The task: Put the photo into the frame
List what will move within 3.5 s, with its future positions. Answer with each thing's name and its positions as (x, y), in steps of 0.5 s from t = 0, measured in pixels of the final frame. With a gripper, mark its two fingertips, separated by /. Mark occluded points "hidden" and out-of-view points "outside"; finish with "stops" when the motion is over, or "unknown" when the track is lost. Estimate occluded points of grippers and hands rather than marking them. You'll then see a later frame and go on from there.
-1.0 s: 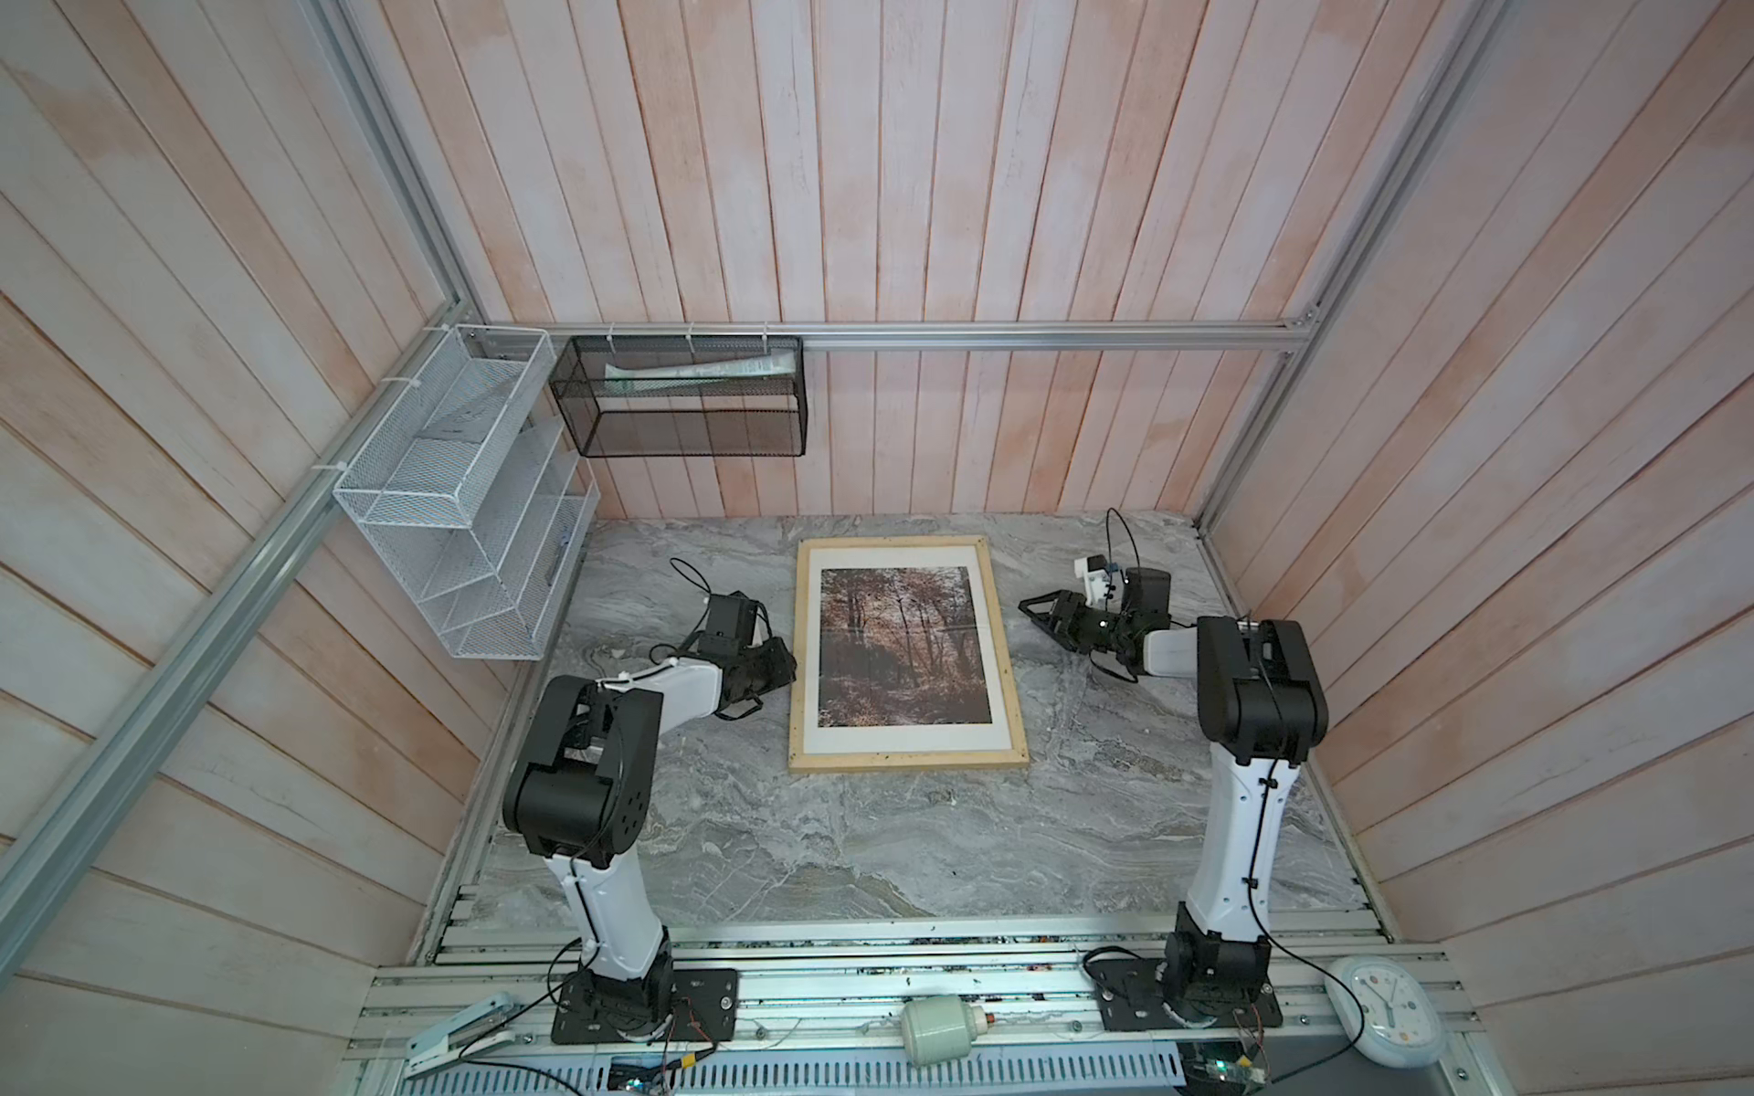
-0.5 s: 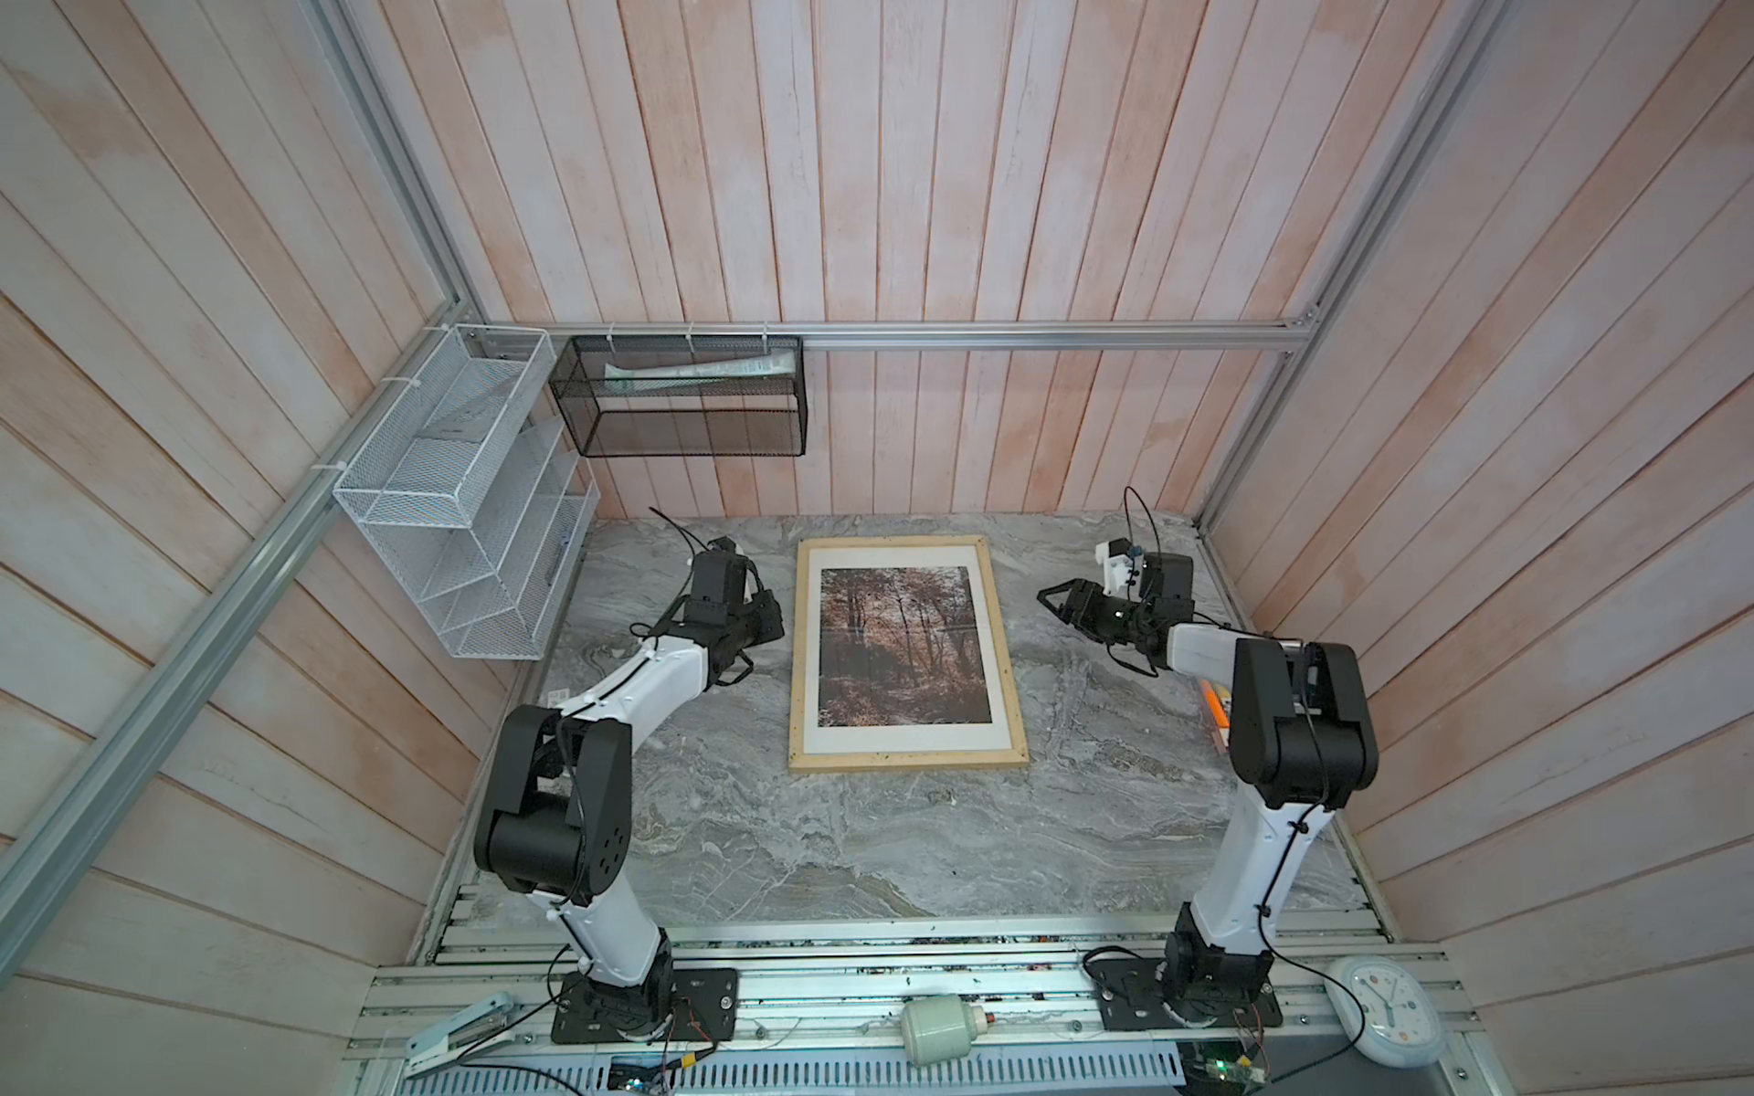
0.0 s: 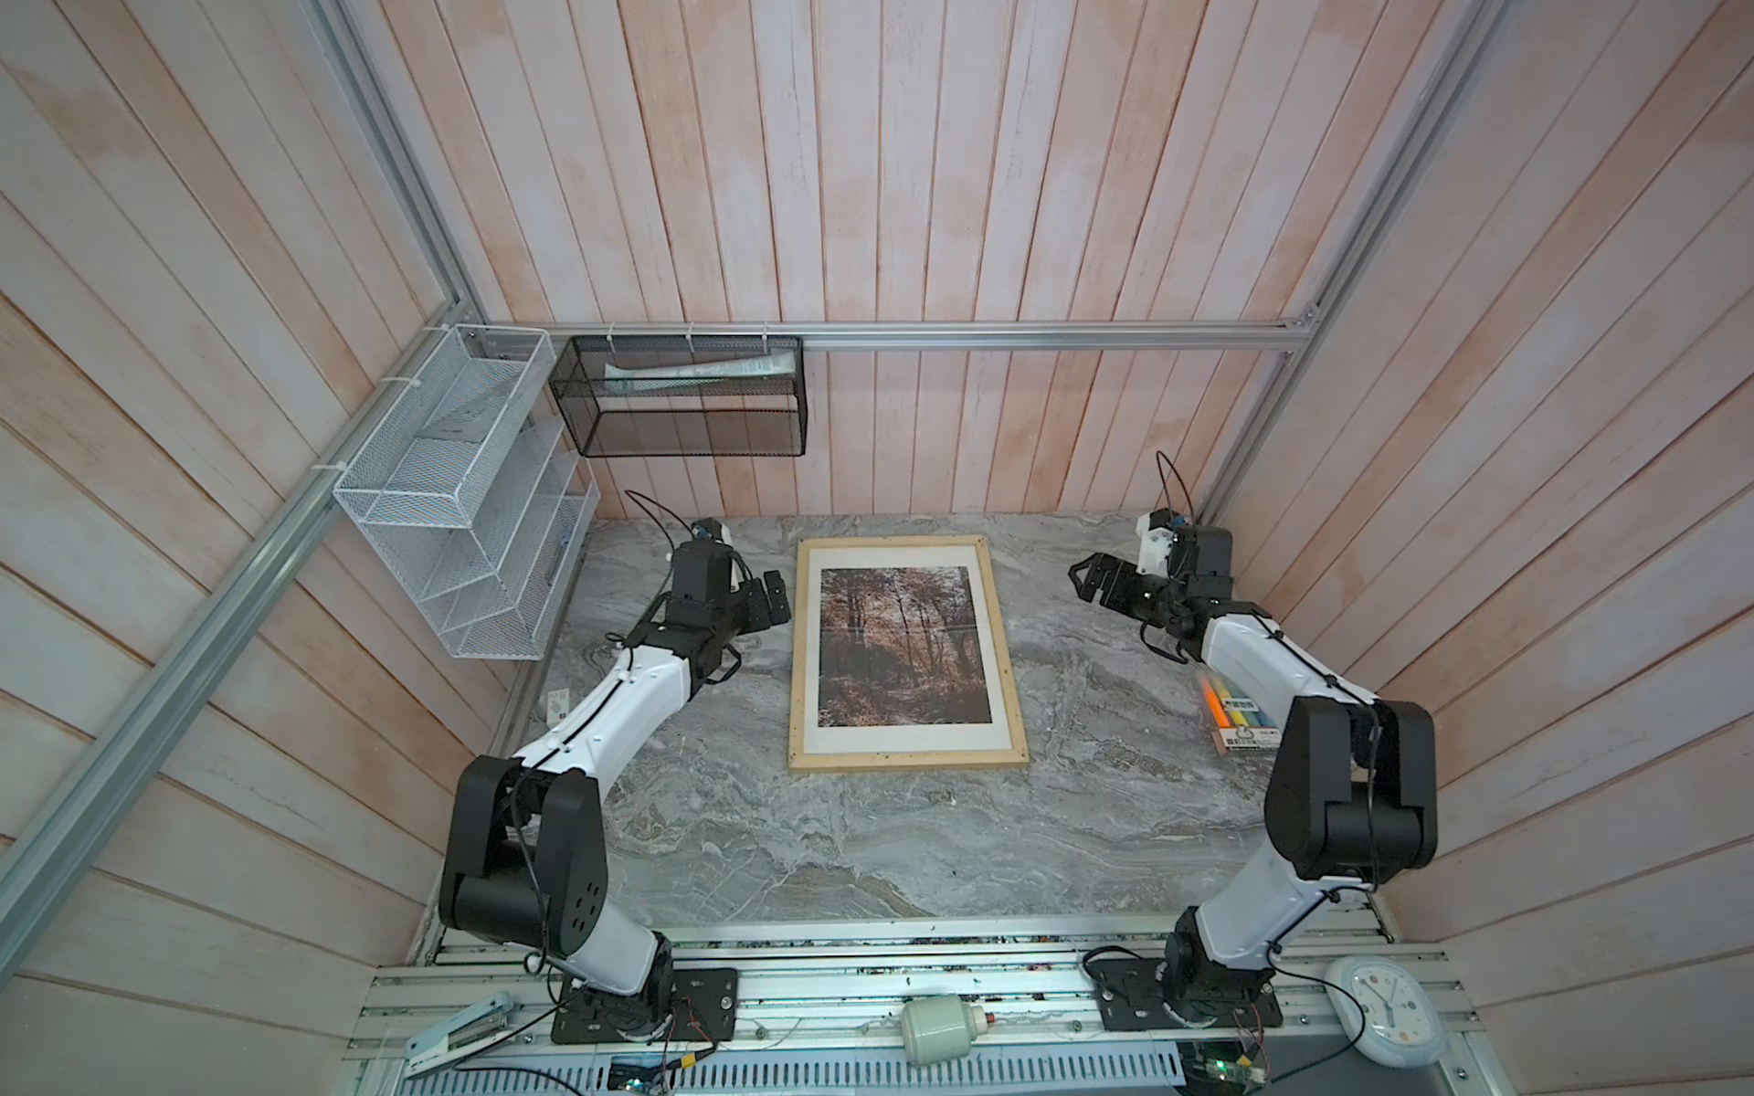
robot's left gripper: (720, 600)/(782, 587) (678, 572)/(748, 559) (616, 604)/(688, 585) (626, 672)/(694, 660) (644, 662)/(711, 659) stops
robot's right gripper: (1073, 571)/(1121, 589) (1093, 583)/(1147, 597) (1105, 589)/(1162, 605) (1111, 587)/(1169, 604) (1126, 579)/(1185, 601) (1128, 622)/(1192, 634) (1136, 643)/(1203, 655) (1117, 668)/(1183, 674)

